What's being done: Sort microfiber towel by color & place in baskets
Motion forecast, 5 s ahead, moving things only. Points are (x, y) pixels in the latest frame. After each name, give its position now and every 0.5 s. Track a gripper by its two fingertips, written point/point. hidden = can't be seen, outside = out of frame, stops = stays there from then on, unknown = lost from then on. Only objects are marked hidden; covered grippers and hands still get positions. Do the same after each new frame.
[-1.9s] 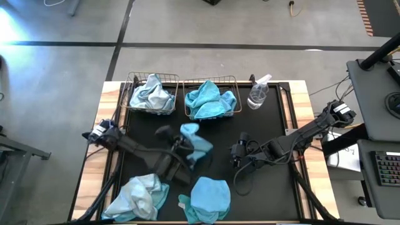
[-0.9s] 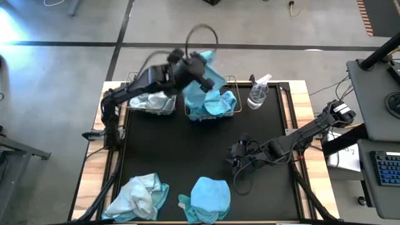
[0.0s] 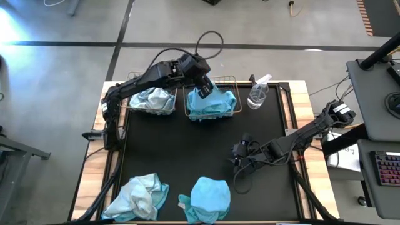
pale grey microfiber towel: (136, 197) (136, 197) (136, 197) (136, 197) (136, 197) (136, 194) (137, 196) (137, 199) (143, 197) (151, 195) (159, 191)
turquoise microfiber towel: (140, 202) (140, 202) (140, 202) (140, 202) (140, 202) (139, 201) (140, 202) (141, 204) (145, 204) (150, 204) (155, 203)
left gripper: (201, 84)/(207, 87) (189, 124)/(197, 125) (170, 158)/(181, 158) (151, 189)/(164, 191) (138, 190)/(153, 193) (138, 189)/(146, 191) (139, 191)/(144, 192) (139, 194)/(143, 196) (145, 193)/(149, 194) (152, 190)/(155, 192) (158, 184)/(161, 186)
right gripper: (228, 160)/(231, 148) (229, 159)/(233, 148) (229, 159)/(233, 148) (229, 159)/(233, 148) (228, 156)/(231, 145) (226, 151)/(230, 139) stops

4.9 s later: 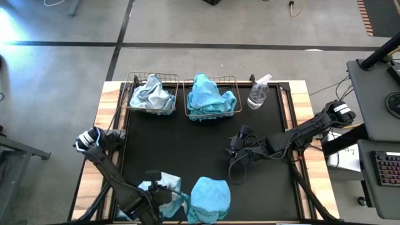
pale grey microfiber towel: (157, 192) (165, 187) (175, 168) (181, 143) (170, 108) (154, 87) (149, 85) (148, 91) (149, 97) stops
left gripper: (157, 186)/(161, 188) (161, 177)/(164, 179) (169, 159)/(172, 161) (175, 135)/(177, 137) (164, 96)/(167, 98) (150, 71)/(152, 73) (144, 67)/(147, 70) (144, 74)/(148, 76) (146, 83)/(155, 86) (148, 91)/(159, 91) (151, 96)/(159, 94)

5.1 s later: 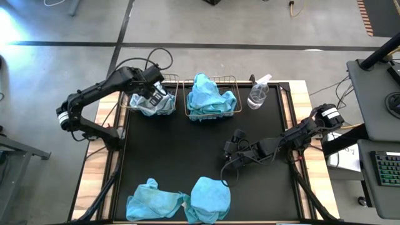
blue microfiber towel: (210, 196) (210, 196) (210, 196) (210, 196) (210, 196) (210, 196) (210, 196) (210, 196) (210, 194) (209, 189) (208, 187)
left gripper: (151, 96)/(159, 94) (150, 131)/(159, 128) (149, 166)/(159, 162) (148, 184)/(159, 178) (149, 186)/(160, 180) (149, 186)/(161, 180) (149, 186)/(161, 180) (149, 186)/(161, 180) (150, 187)/(162, 181) (153, 190)/(164, 183) (154, 191)/(164, 184)
right gripper: (223, 156)/(225, 144) (223, 158)/(224, 147) (223, 161)/(223, 149) (222, 170)/(221, 159) (220, 188)/(217, 177) (218, 201)/(214, 191) (216, 204)/(212, 195) (214, 201)/(212, 196) (213, 196)/(212, 193) (211, 186)/(210, 183) (210, 181)/(209, 178)

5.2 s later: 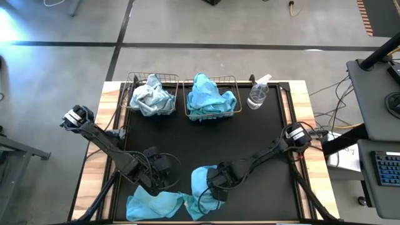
blue microfiber towel: (208, 187) (204, 184) (204, 153) (201, 155) (201, 164) (203, 173) (207, 180) (215, 184) (221, 188) (221, 191) (221, 191)
teal towel with white tag: (202, 200) (200, 196) (208, 157) (210, 161) (210, 168) (210, 174) (211, 180) (216, 185) (220, 190) stops
right gripper: (209, 182)/(209, 179) (210, 173)/(209, 169) (215, 153)/(216, 150) (211, 151)/(211, 148) (211, 158)/(211, 155) (212, 166)/(212, 163) (215, 173)/(215, 169) (220, 176)/(220, 173) (224, 180)/(224, 176) (225, 184)/(225, 176) (230, 184)/(228, 173)

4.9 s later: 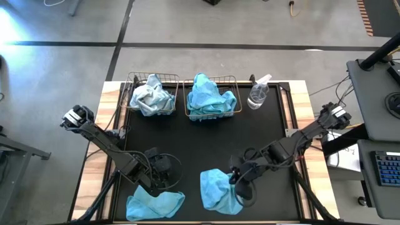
blue microfiber towel: (221, 191) (221, 191) (221, 191) (215, 194) (215, 194) (215, 194) (219, 189) (218, 166) (220, 132) (221, 99) (222, 83)
right gripper: (229, 183)/(228, 173) (233, 187)/(229, 175) (231, 188)/(227, 177) (220, 193)/(216, 184) (217, 188)/(215, 184) (216, 188)/(214, 184) (216, 182)/(215, 179) (223, 149)/(224, 145) (228, 113)/(228, 110) (232, 77)/(233, 74) (231, 57)/(233, 54)

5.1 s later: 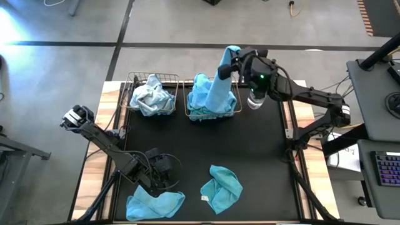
blue microfiber towel: (222, 82) (219, 88) (218, 96) stops
right gripper: (230, 55)/(232, 52) (224, 65)/(225, 62) (224, 85)/(225, 82) (224, 90)/(226, 81) (219, 89)/(220, 79) (212, 90)/(214, 81) (214, 102)/(215, 93) (215, 139)/(215, 129) (227, 186)/(225, 174) stops

